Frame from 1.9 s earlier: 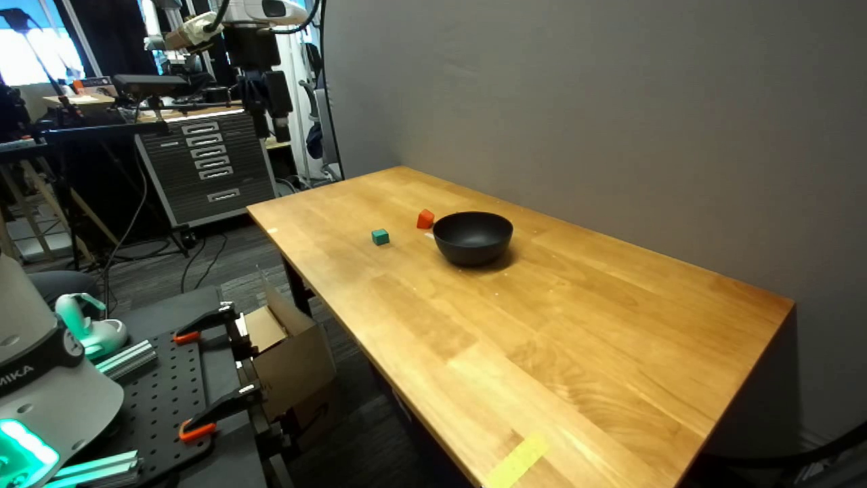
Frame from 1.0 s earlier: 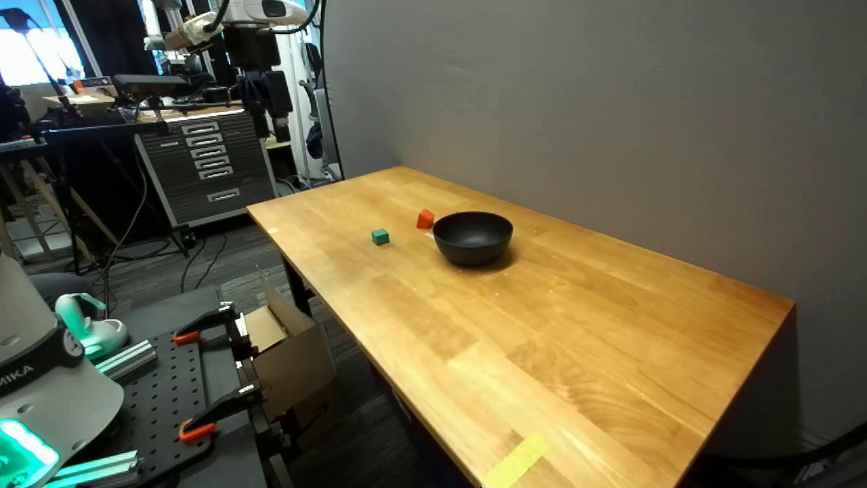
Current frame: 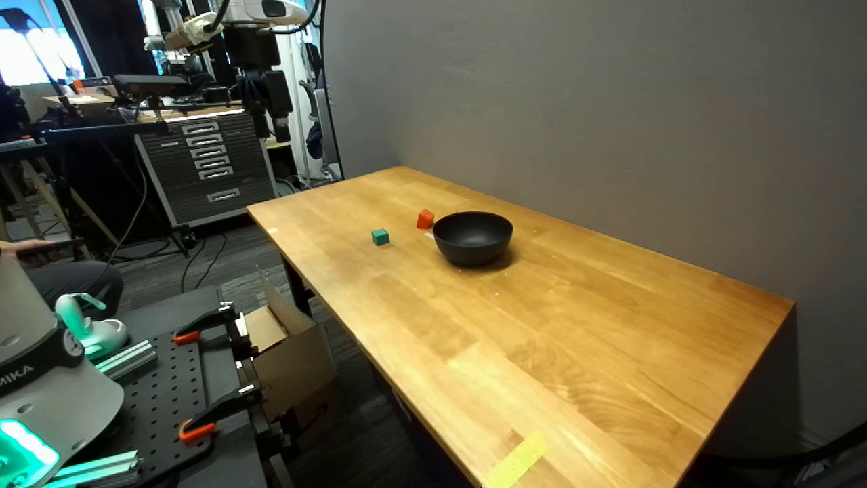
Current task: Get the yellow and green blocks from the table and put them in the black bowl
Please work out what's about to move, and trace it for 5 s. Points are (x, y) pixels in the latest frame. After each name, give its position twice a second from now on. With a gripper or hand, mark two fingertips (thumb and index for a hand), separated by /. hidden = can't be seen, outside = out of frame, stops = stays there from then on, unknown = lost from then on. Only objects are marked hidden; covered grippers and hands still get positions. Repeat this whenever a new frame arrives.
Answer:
human hand: (34, 244)/(54, 244) (31, 246)/(44, 249) (25, 247)/(38, 250) (20, 248)/(32, 251) (20, 248)/(31, 251) (19, 247)/(30, 250) (20, 235)/(34, 239) (21, 222)/(38, 227) (22, 226)/(39, 231) (24, 238)/(39, 242) (24, 247)/(39, 250)
gripper: (285, 141)/(266, 138) (285, 141)/(266, 138) (285, 141)/(266, 138) (285, 141)/(266, 138) (285, 141)/(266, 138) (303, 148)/(283, 144) (365, 167)/(343, 165) (402, 208)/(381, 202) (399, 241)/(384, 230) (382, 246)/(373, 236) (386, 237)/(381, 235)

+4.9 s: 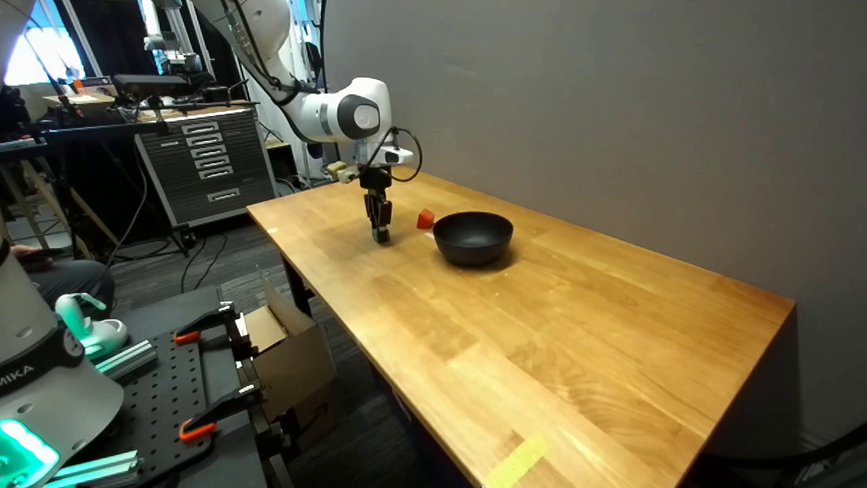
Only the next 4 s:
green block: (381, 236) (409, 205) (449, 183) (476, 225) (478, 232) (480, 239) stops
red-orange block: (425, 220) (425, 220) (425, 220) (425, 220) (425, 220) (425, 220) (425, 216) (424, 211) (439, 170)
human hand: (24, 247)/(39, 249) (22, 238)/(37, 241) (20, 200)/(37, 207) (40, 201)/(63, 209) (42, 197)/(65, 205) (44, 193)/(67, 201) (40, 210)/(61, 216) (30, 246)/(48, 249) (31, 248)/(49, 252)
gripper: (383, 239)/(377, 235) (413, 207)/(408, 210) (456, 171)/(451, 177) (475, 206)/(466, 209) (447, 201)/(435, 194) (434, 200)/(424, 190) (432, 224)/(422, 214) (431, 217)/(424, 212) (447, 166)/(441, 170)

